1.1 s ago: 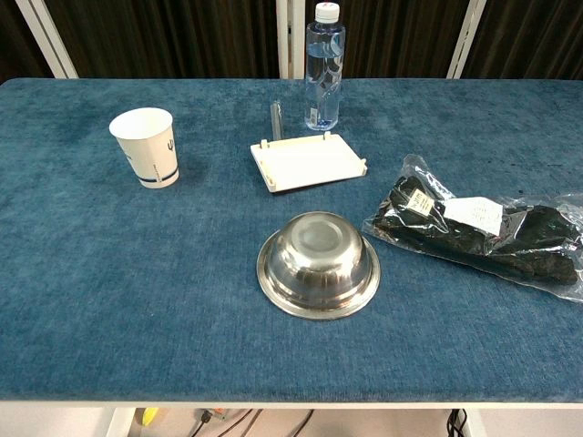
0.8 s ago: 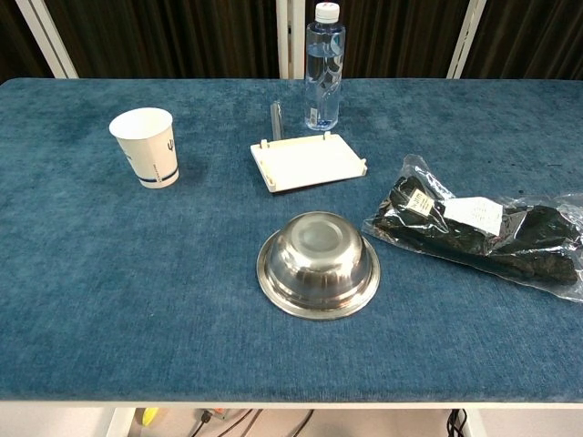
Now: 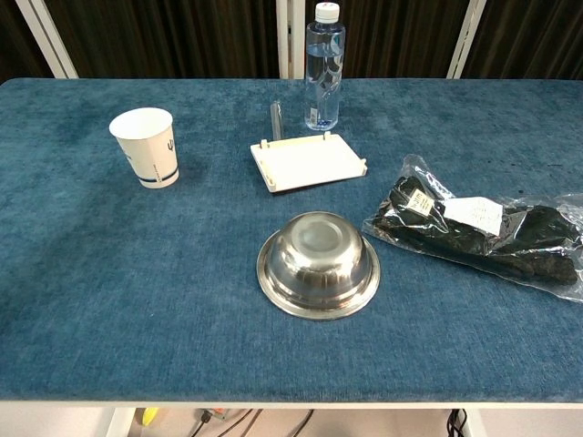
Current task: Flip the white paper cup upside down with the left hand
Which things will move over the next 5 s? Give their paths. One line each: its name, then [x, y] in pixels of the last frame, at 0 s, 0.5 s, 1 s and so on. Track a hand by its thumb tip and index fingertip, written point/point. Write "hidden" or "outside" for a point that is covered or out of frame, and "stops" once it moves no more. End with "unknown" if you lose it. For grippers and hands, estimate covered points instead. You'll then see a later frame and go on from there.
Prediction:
white paper cup: [147, 147] [147, 147] [147, 147] [145, 146] [153, 139] [161, 128] [148, 136] [149, 153] stops
left robot hand: outside [113, 145]/[195, 55] [144, 164]/[219, 99] [134, 163]/[185, 124] [142, 154]/[173, 123] [154, 142]/[170, 106] [147, 146]/[151, 112] [148, 161]/[154, 126] [150, 157]/[164, 118] [161, 170]/[200, 93] [160, 182]/[199, 115]

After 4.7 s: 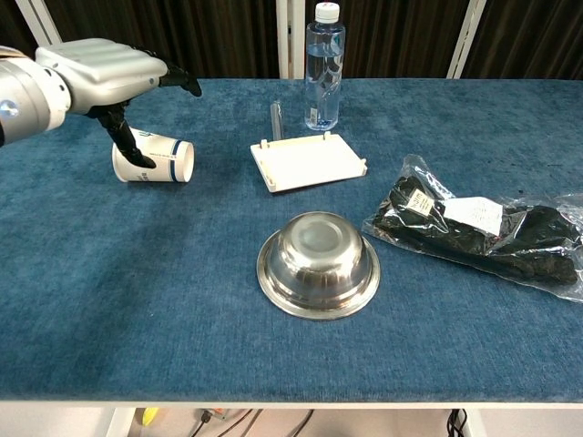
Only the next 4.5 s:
white paper cup: [151, 157] [151, 157] [151, 157] [164, 149] [174, 117] [118, 120] [117, 148] [110, 156] stops
left robot hand: [153, 166]/[199, 94] [164, 193]/[200, 129] [169, 187]/[193, 144] [191, 171]/[205, 136] [198, 111]/[198, 83] [128, 107]/[126, 79] [126, 137]/[122, 107] [128, 144]/[128, 113] [87, 102]/[85, 40] outside

